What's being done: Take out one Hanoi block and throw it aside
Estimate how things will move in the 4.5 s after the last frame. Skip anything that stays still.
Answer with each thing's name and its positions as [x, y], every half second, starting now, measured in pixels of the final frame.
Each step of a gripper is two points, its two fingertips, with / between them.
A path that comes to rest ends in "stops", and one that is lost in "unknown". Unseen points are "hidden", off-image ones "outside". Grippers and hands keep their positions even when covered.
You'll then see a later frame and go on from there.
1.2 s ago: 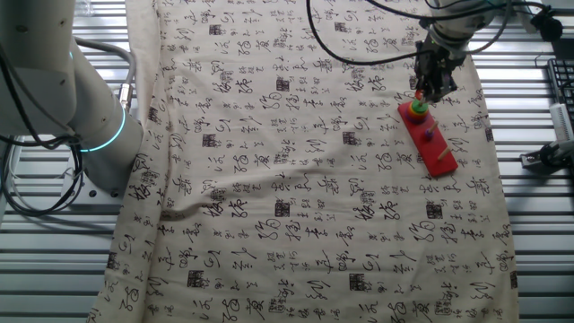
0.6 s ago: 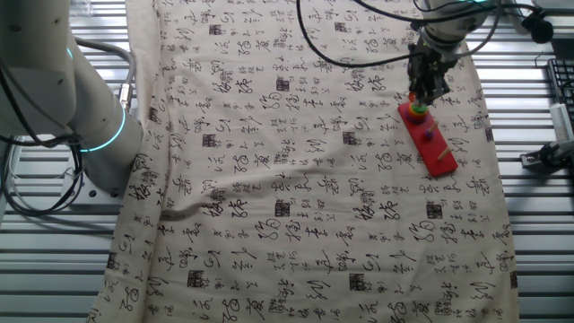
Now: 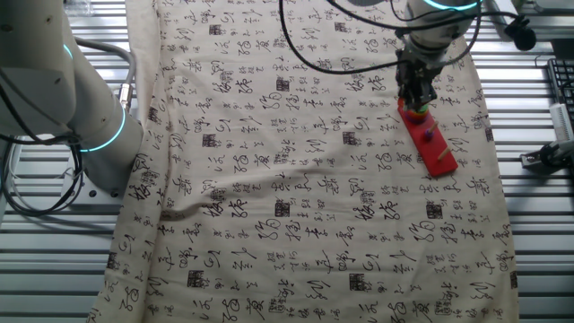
small orange ring block: [403, 102] [397, 105] [396, 106] [396, 106] [396, 106] [394, 132] [393, 145] stops
black robot gripper: [401, 98]/[407, 107] [396, 100]/[403, 110] [396, 101]/[402, 111] [396, 101]/[402, 111] [396, 102]/[402, 112] [393, 96]/[404, 116] stops

